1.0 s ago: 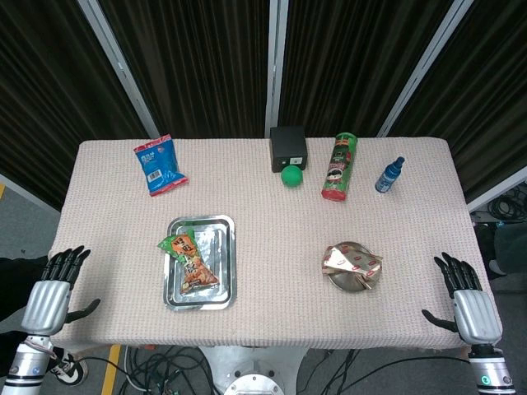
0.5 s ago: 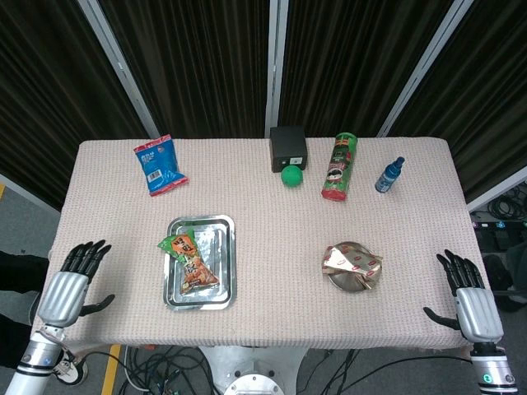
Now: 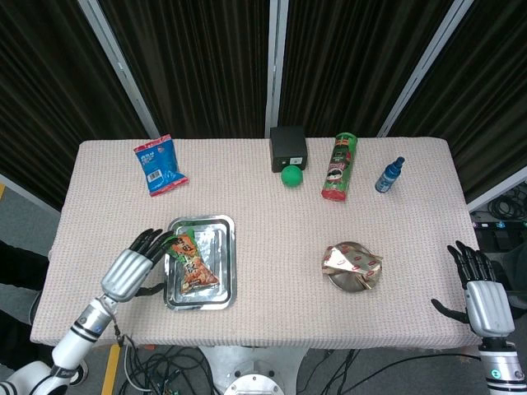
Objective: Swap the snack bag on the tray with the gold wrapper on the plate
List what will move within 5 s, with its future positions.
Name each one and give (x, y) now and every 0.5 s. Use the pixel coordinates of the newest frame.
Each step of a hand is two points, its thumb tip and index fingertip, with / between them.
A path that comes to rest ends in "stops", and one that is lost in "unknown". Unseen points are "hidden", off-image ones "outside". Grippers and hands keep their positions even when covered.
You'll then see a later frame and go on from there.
green and orange snack bag: (189, 261) (194, 262) (199, 253) (217, 240) (260, 227) (265, 225) stops
gold foil wrapper: (352, 264) (352, 264) (352, 264) (352, 264) (352, 264) (352, 264) (352, 264) (352, 264) (345, 267) (311, 269) (269, 275)
left robot hand: (167, 284)/(177, 236) (189, 280)/(212, 244) (196, 270)/(212, 248) (211, 252)/(227, 233) (253, 242)/(275, 217) (242, 232)/(264, 201) (183, 241)/(197, 203) (117, 277)/(116, 230) (89, 290)/(81, 240) (77, 294)/(64, 244) (72, 296)/(57, 246)
right robot hand: (431, 300)/(448, 246) (436, 297)/(454, 244) (439, 298)/(458, 244) (442, 296)/(463, 244) (445, 297)/(468, 244) (429, 295)/(446, 241) (393, 288)/(401, 235) (358, 280)/(359, 234) (342, 275)/(346, 249) (312, 279)/(307, 245) (276, 281)/(264, 231)

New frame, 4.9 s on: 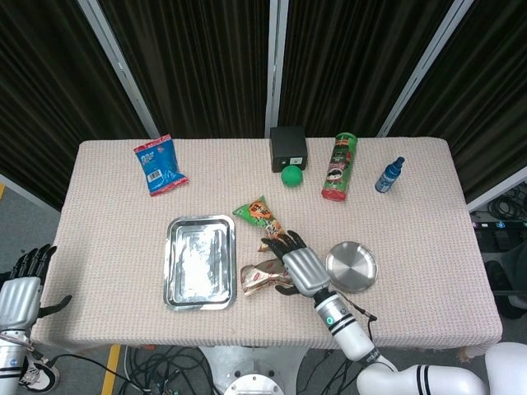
green and orange snack bag: (265, 225) (265, 225) (263, 225) (261, 225) (272, 218) (319, 221) (355, 250) (348, 258) stops
left robot hand: (72, 296)/(57, 246) (73, 296)/(58, 247) (69, 299)/(53, 249) (68, 302)/(52, 253) (69, 302)/(54, 253) (76, 300)/(63, 251) (86, 295)/(75, 245) (99, 292)/(90, 240) (163, 303)/(169, 249) (240, 306)/(260, 258) (260, 290)/(277, 255)
right robot hand: (276, 287)/(262, 239) (279, 257)/(274, 202) (268, 240)/(266, 195) (259, 241)/(260, 206) (269, 234)/(270, 201) (317, 239)/(315, 206) (357, 267)/(352, 236) (350, 282)/(347, 229) (400, 263)/(418, 203) (439, 252)/(473, 195) (459, 254)/(497, 201)

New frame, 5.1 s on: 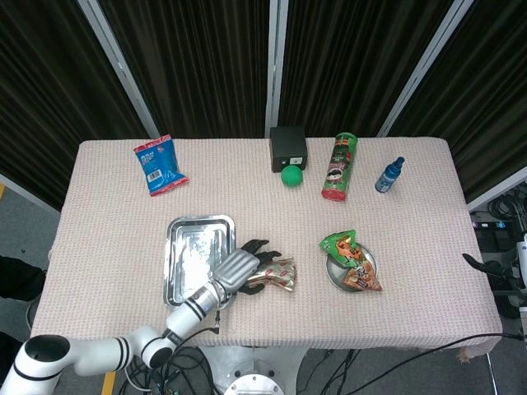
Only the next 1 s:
gold foil wrapper: (268, 274) (248, 254) (194, 253)
left robot hand: (263, 286)/(281, 254) (248, 263)/(259, 243) (189, 264)/(198, 230)
right robot hand: (463, 254)/(501, 202) (459, 253)/(499, 202) (445, 252)/(479, 194)

